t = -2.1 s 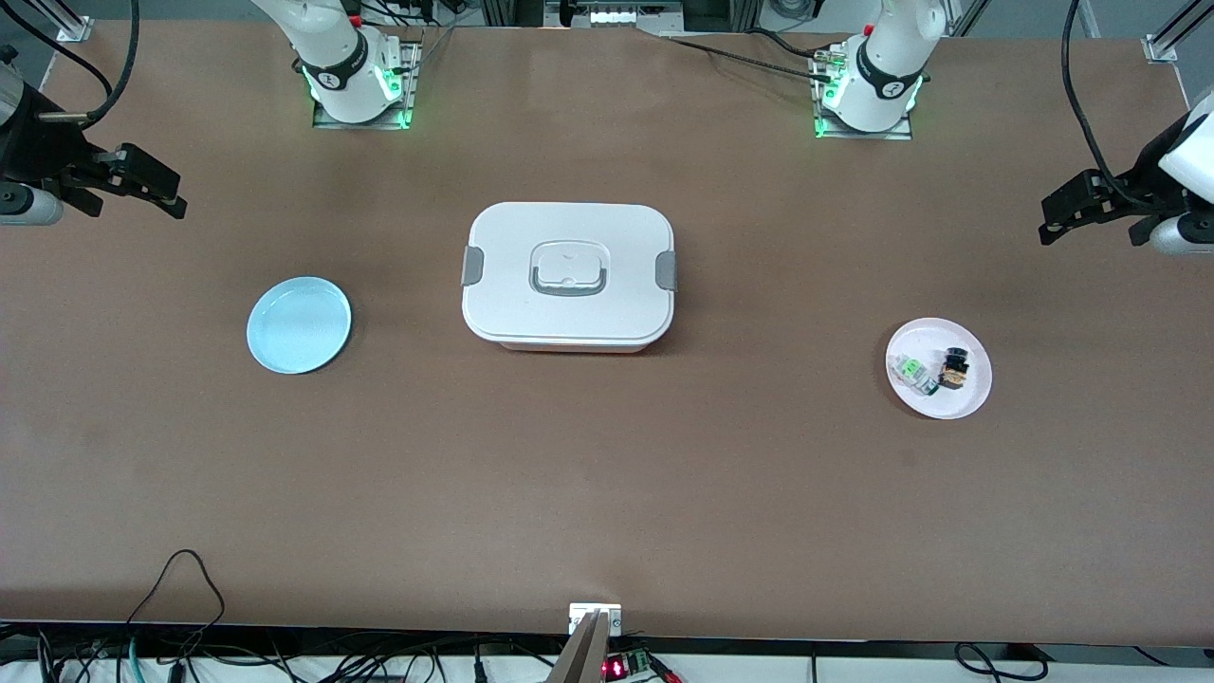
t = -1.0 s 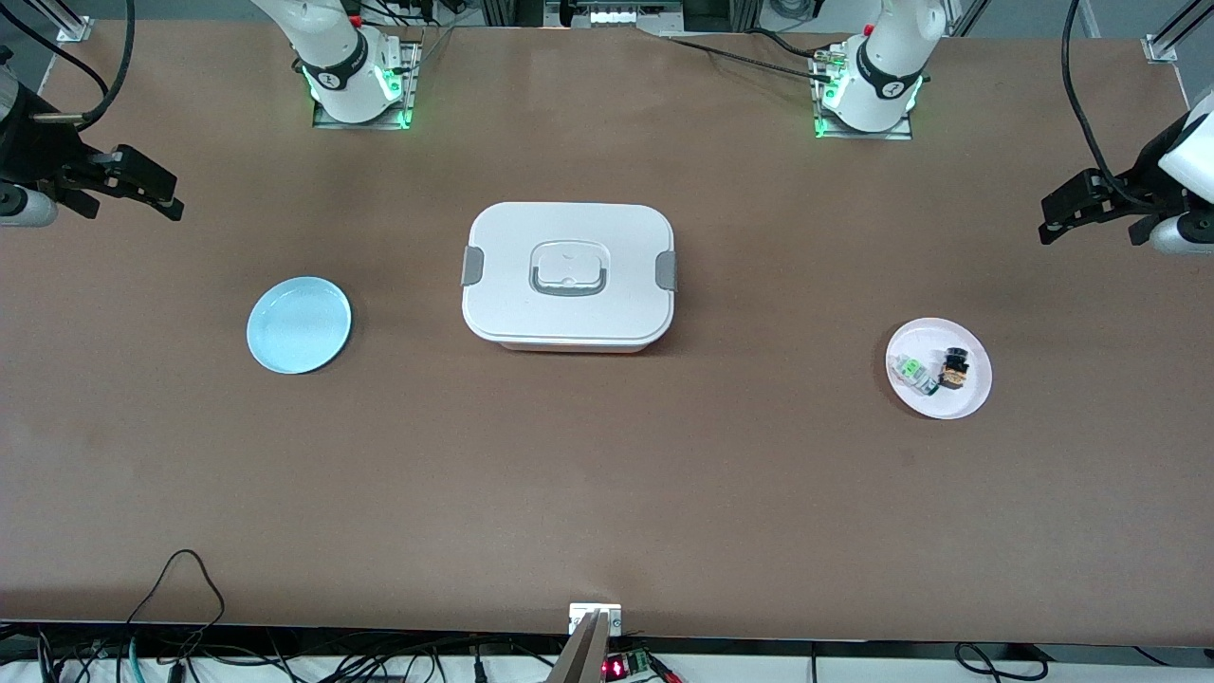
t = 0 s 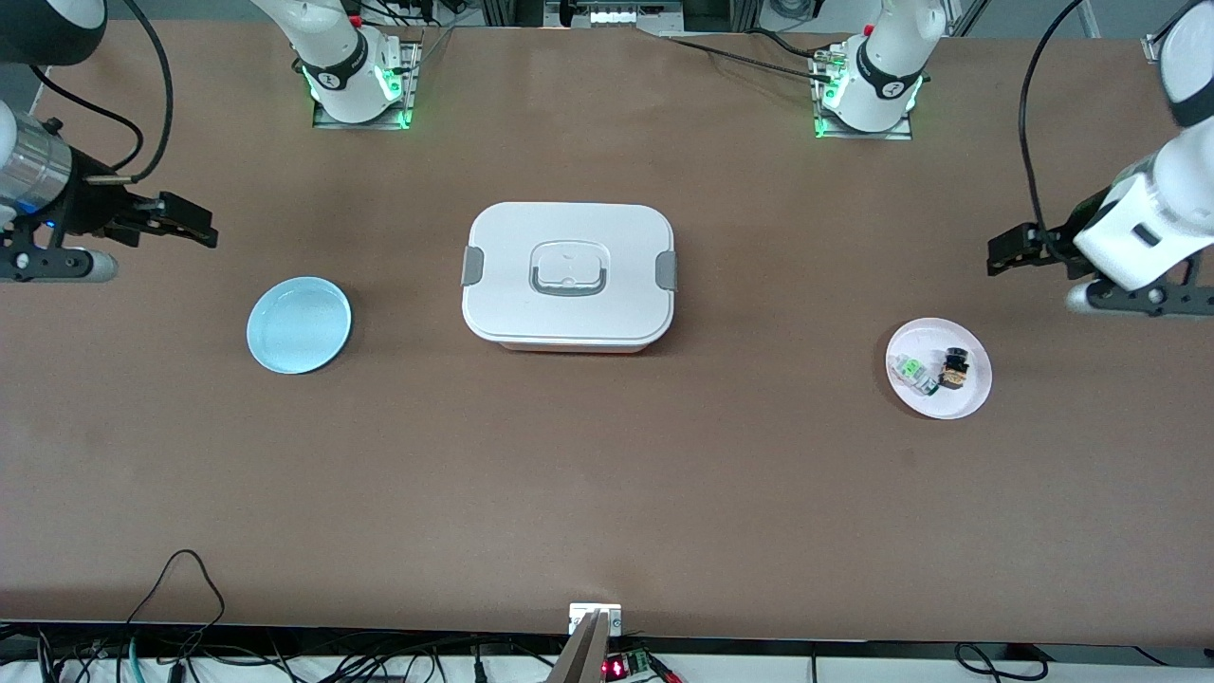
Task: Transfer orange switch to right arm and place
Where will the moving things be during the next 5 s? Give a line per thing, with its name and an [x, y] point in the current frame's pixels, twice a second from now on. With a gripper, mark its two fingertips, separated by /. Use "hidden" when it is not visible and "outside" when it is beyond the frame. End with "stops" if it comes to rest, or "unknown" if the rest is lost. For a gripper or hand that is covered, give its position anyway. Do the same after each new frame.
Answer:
orange and black switch: [954, 368] [954, 368] [954, 368] [954, 368] [954, 368] [954, 368] [954, 368] [934, 360] [884, 340] [832, 319] [755, 280]
robot's left gripper: [992, 267]/[1066, 271] [976, 291]/[1035, 321] [972, 309]/[999, 362] [950, 332]/[946, 381] [958, 338]/[953, 385] [962, 345]/[959, 392] [957, 347]/[954, 393] [957, 353]/[956, 388] [907, 328]/[909, 367] [825, 297]/[828, 344] [744, 249]/[742, 303]
robot's right gripper: [139, 239]/[210, 240] [208, 255]/[267, 253] [226, 267]/[282, 264] [232, 273]/[287, 269] [248, 263]/[305, 254] [271, 268]/[328, 257] [293, 263]/[346, 251] [342, 255]/[383, 240] [392, 245]/[417, 239] [432, 243]/[447, 243] [463, 234]/[475, 235]

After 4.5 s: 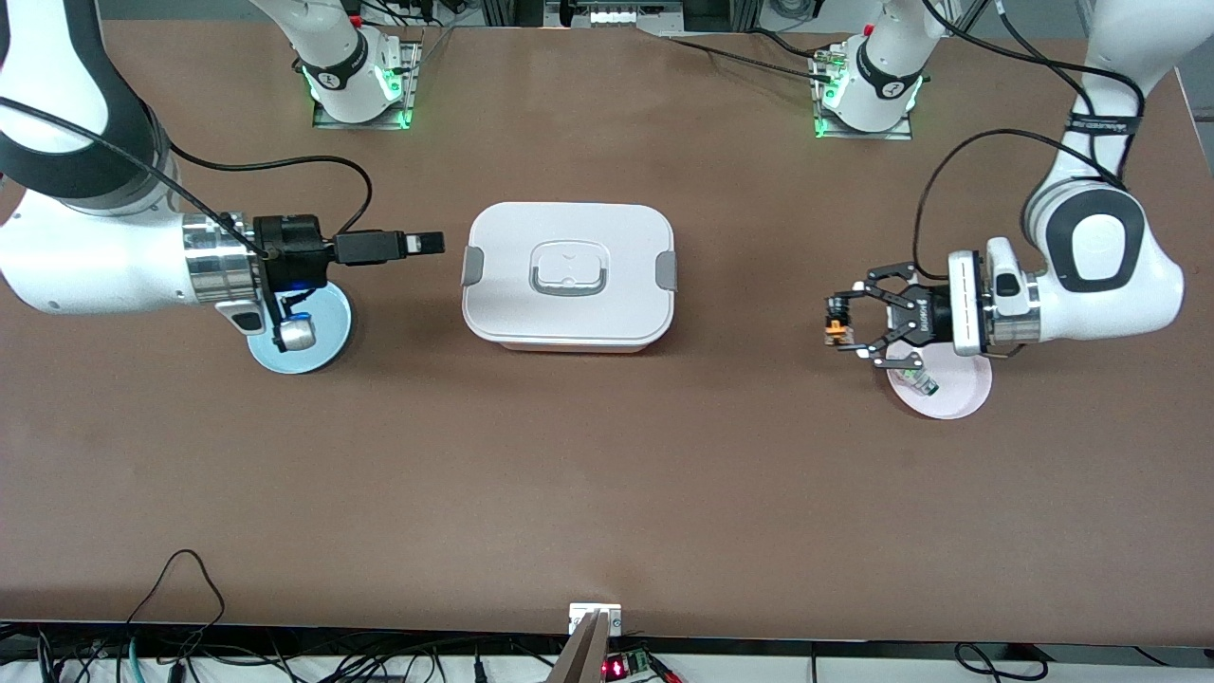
orange and black switch: [837, 321] [759, 282] [681, 244] [634, 220] [635, 222] [635, 222] [637, 222] [637, 224] [604, 236] [564, 251] hidden
robot's left gripper: [830, 299]/[834, 345] [751, 252]/[749, 307] [655, 201]/[650, 260] [635, 190]/[630, 252] [635, 190]/[630, 253] [635, 190]/[630, 253] [636, 191]/[631, 254] [637, 187]/[631, 257] [665, 198]/[660, 282] [831, 282]/[845, 363] [1014, 283]/[1047, 356]
robot's right gripper: [430, 243]/[444, 242] [461, 234]/[474, 235] [550, 239]/[563, 239] [603, 229]/[623, 226] [627, 213]/[649, 208] [641, 209]/[657, 203] [644, 210]/[655, 207] [644, 211]/[654, 208] [638, 218]/[648, 214] [566, 250]/[585, 241] [466, 267]/[485, 250]

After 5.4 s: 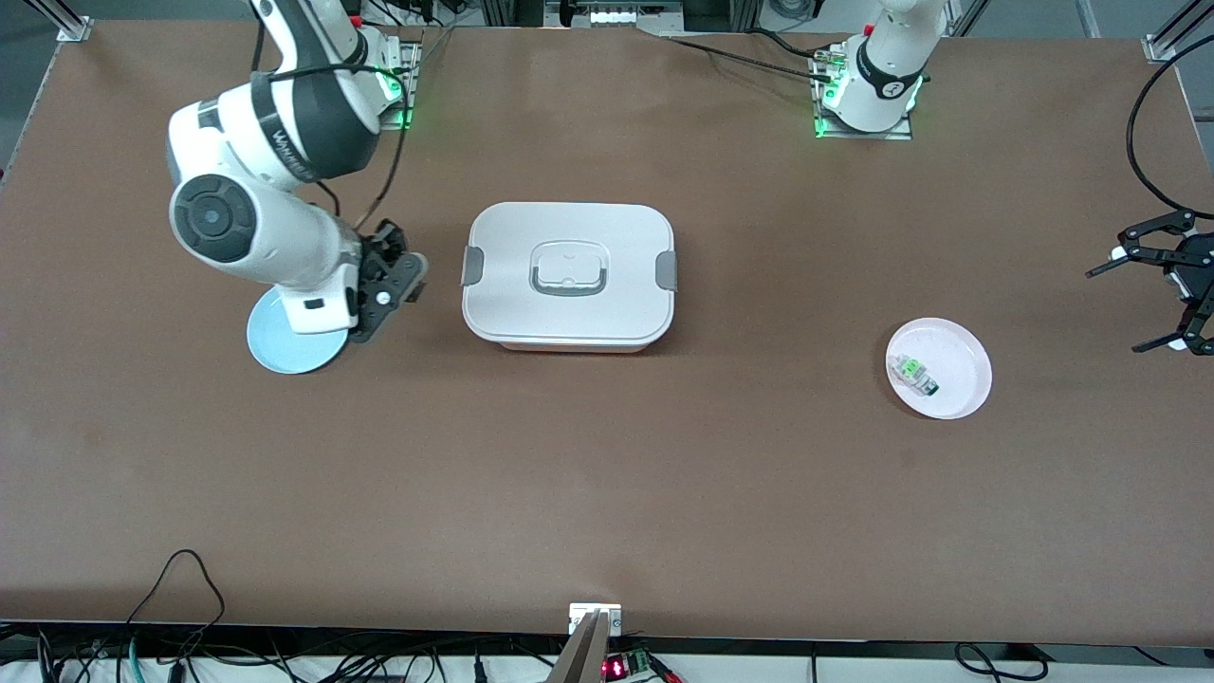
robot's left gripper: [1089, 280]/[1133, 349] [1113, 301]/[1165, 355] [1095, 304]/[1164, 333] [1036, 276]/[1107, 287] [1010, 261]/[1089, 267] [1005, 275]/[1083, 292] [1007, 276]/[1085, 294] [1017, 277]/[1095, 294] [1041, 288]/[1122, 303] [1064, 282]/[1151, 297] [1058, 281]/[1144, 296]
robot's right gripper: [380, 289]/[396, 268] [293, 325]/[302, 303] [290, 338]/[298, 318] [292, 336]/[300, 314] [282, 354]/[299, 307] [248, 351]/[279, 302] [216, 294]/[268, 254] [148, 227]/[223, 218] [123, 223]/[195, 222] [114, 219]/[192, 219] [109, 220]/[187, 220]

